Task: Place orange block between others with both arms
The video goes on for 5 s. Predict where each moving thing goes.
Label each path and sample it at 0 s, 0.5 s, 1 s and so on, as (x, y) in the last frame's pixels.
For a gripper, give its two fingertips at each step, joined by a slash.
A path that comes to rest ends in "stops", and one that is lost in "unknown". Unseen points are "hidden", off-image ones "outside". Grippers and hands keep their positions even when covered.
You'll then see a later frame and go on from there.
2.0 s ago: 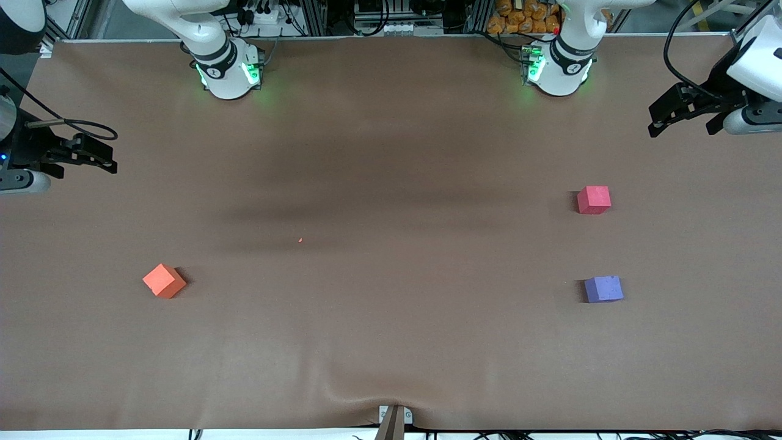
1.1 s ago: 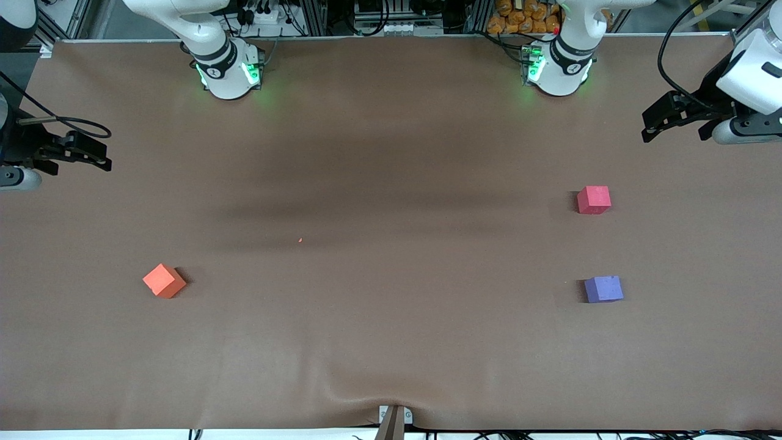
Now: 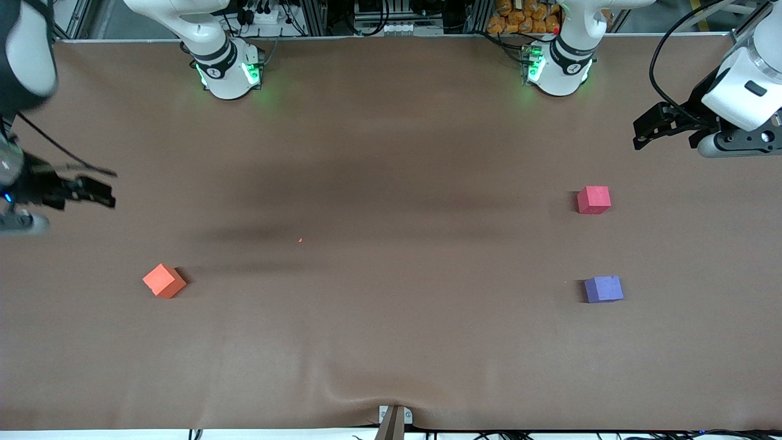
orange block: (164, 281) (164, 281) (164, 281) (164, 281) (164, 281) (166, 282) (167, 284) (206, 294) (292, 274) (377, 234) (429, 210)
robot's right gripper: (66, 206)/(112, 204) (109, 263)/(147, 263) (129, 275)/(164, 272) (133, 286)/(166, 271) (144, 286)/(173, 266) (148, 288)/(176, 268) (154, 291)/(172, 276) (178, 304)/(195, 292) (284, 274)/(302, 266) (372, 225)/(389, 224) (423, 207)/(439, 207)

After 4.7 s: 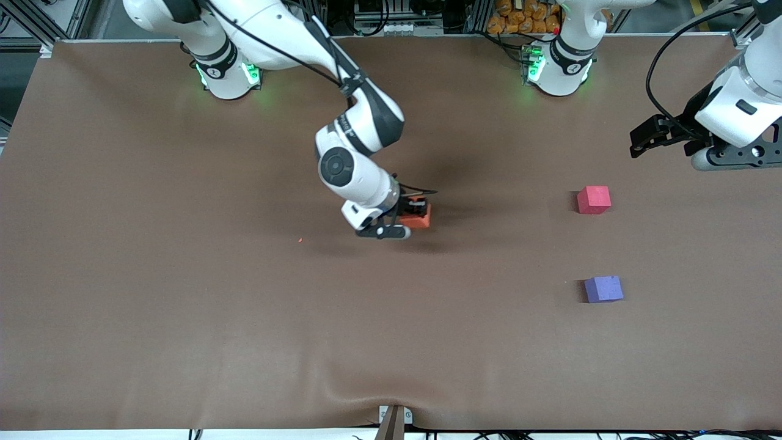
orange block: (415, 215) (436, 209) (445, 215) (447, 221) (447, 221) (447, 221) (447, 221) (447, 221) (451, 223) (485, 237) (544, 247)
robot's left gripper: (634, 154)/(684, 151) (634, 154)/(683, 151) (621, 158)/(669, 156) (566, 180)/(610, 183) (502, 191)/(542, 198) (454, 195)/(488, 205) (437, 205)/(469, 214) (436, 209)/(467, 216) (436, 215)/(457, 220) (468, 236)/(487, 237) (541, 241)/(560, 241)
robot's right gripper: (403, 215)/(420, 215) (433, 208)/(449, 207) (428, 209)/(455, 208) (415, 217)/(447, 215) (341, 215)/(378, 213) (248, 197)/(290, 198) (169, 168)/(212, 171) (90, 153)/(136, 153) (33, 146)/(86, 143) (40, 165)/(91, 161) (38, 166)/(88, 163)

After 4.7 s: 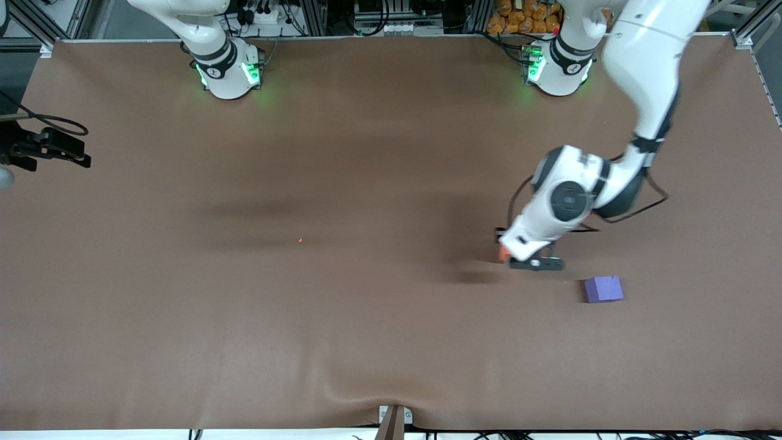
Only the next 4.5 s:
orange block: (513, 248) (568, 247) (592, 245) stops
robot's left gripper: (503, 242)/(522, 243) (560, 241)/(578, 240) (587, 241)/(605, 239) (590, 238)/(608, 237) (588, 239)/(606, 238) (584, 240)/(611, 238) (595, 247)/(630, 246) (649, 241)/(694, 239) (684, 188)/(738, 184) (676, 159)/(726, 155)

